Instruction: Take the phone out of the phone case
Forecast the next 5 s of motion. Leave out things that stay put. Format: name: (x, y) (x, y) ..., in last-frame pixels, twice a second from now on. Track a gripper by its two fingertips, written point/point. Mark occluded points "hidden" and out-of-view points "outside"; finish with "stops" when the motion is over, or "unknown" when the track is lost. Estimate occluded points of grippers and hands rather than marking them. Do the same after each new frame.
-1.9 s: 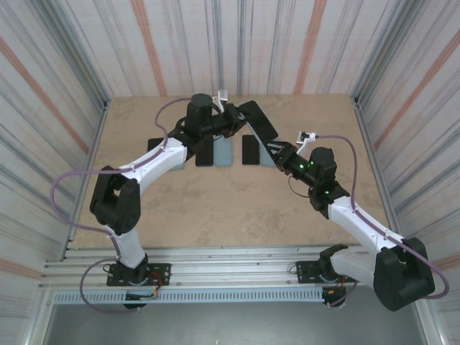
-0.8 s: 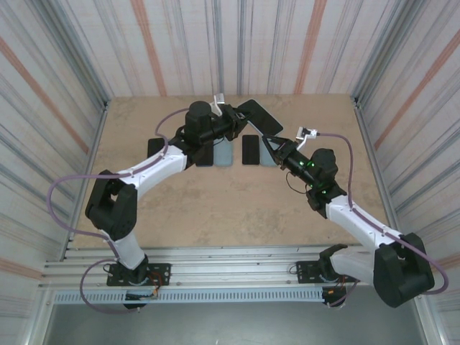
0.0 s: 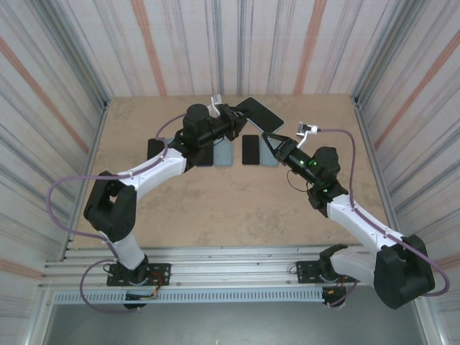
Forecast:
black phone: (259, 116) (258, 114) (261, 114) (248, 101) (241, 109) (238, 120) (237, 124) (235, 126) (236, 128) (236, 126) (237, 122)
light blue phone case: (259, 116) (258, 114) (261, 114) (248, 102) (241, 110) (238, 121) (237, 125) (235, 126) (236, 128) (236, 126) (237, 123)
robot's left gripper: (252, 112)/(252, 110) (251, 110)/(251, 108) (252, 109)/(252, 107) (241, 96)/(241, 94) (237, 99)/(237, 99) (236, 113)/(236, 114) (235, 116)/(235, 117) (234, 117)/(234, 118) (235, 119)/(235, 120) (235, 116)/(235, 117) (235, 115)/(235, 115)
robot's right gripper: (264, 134)/(264, 135) (264, 134)/(265, 134) (266, 135)/(267, 136) (275, 134)/(281, 134) (264, 148)/(269, 138) (249, 153)/(250, 147) (248, 155)/(248, 150) (247, 155)/(247, 153) (246, 152)/(247, 150) (244, 152)/(245, 146) (244, 150)/(246, 141)

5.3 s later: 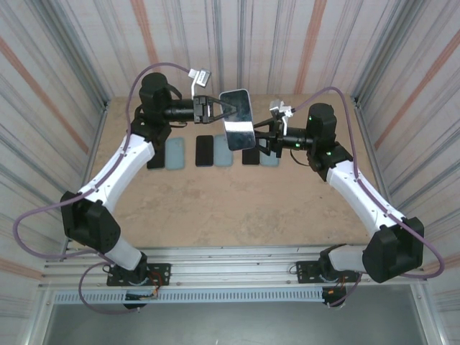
black phone: (238, 119) (240, 117) (243, 114) (243, 115) (247, 113) (256, 105) (255, 103) (253, 102) stops
light blue phone case: (238, 120) (240, 118) (243, 115) (244, 116) (247, 116) (256, 108) (256, 106) (253, 106) stops
robot's left gripper: (235, 109)/(235, 109) (235, 102)/(235, 101) (237, 103)/(237, 101) (239, 107)/(239, 103) (240, 115)/(241, 102) (241, 126)/(244, 112) (250, 133)/(252, 122) (252, 126)/(253, 116) (251, 124)/(252, 114) (250, 121)/(251, 112) (249, 112)/(249, 108)
robot's right gripper: (245, 140)/(248, 130) (247, 126)/(251, 128) (250, 122)/(251, 126) (252, 122)/(252, 124) (252, 123)/(252, 125) (261, 115)/(261, 116) (261, 113)/(261, 114) (258, 113)/(259, 114) (259, 112)/(259, 113) (259, 114)/(259, 115) (253, 115)/(254, 115)

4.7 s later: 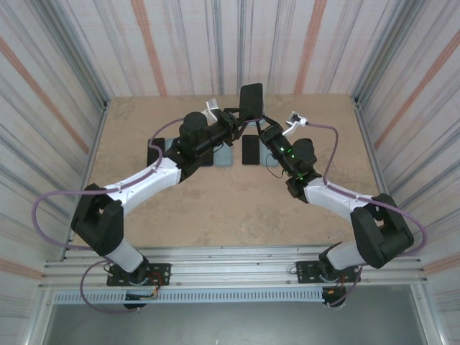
black phone: (252, 102) (250, 100) (255, 96) (263, 104) (283, 126) (294, 138) (297, 146) (298, 146) (296, 148) stops
light blue phone case: (252, 106) (251, 106) (257, 111) (290, 110) (320, 120) (328, 129) (324, 140) (322, 144) (319, 147) stops
robot's left gripper: (248, 117)/(249, 109) (250, 110)/(250, 108) (255, 108)/(255, 106) (261, 111)/(261, 109) (284, 135)/(285, 133) (295, 145)/(296, 144) (297, 152)/(298, 151) (298, 151)/(299, 150) (294, 159)/(298, 152) (291, 162)/(300, 151) (291, 165)/(301, 154)
robot's right gripper: (256, 114)/(256, 115) (254, 115)/(254, 116) (261, 121)/(262, 122) (296, 119)/(296, 120) (324, 129)/(325, 130) (335, 136)/(336, 137) (329, 147)/(329, 148) (326, 150)/(327, 152) stops

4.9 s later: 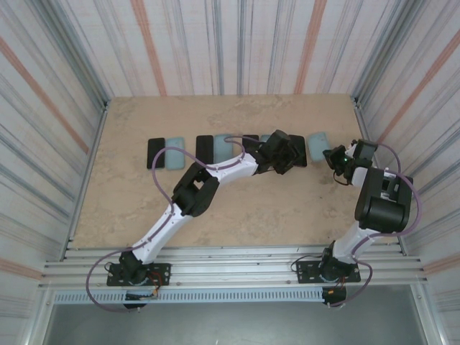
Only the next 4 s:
robot's left gripper: (291, 165)/(302, 154) (288, 164)/(300, 153) (290, 153)/(301, 142) (283, 143)/(296, 132) (273, 134)/(288, 124) (234, 134)/(253, 132) (173, 152)/(195, 154) (147, 161)/(171, 161) (147, 160)/(170, 163)
robot's right gripper: (324, 152)/(324, 153) (322, 153)/(323, 154) (321, 151)/(323, 156) (324, 153)/(328, 160) (325, 148)/(331, 156) (293, 140)/(308, 146) (293, 151)/(313, 153) (301, 160)/(323, 161) (301, 161)/(323, 161)

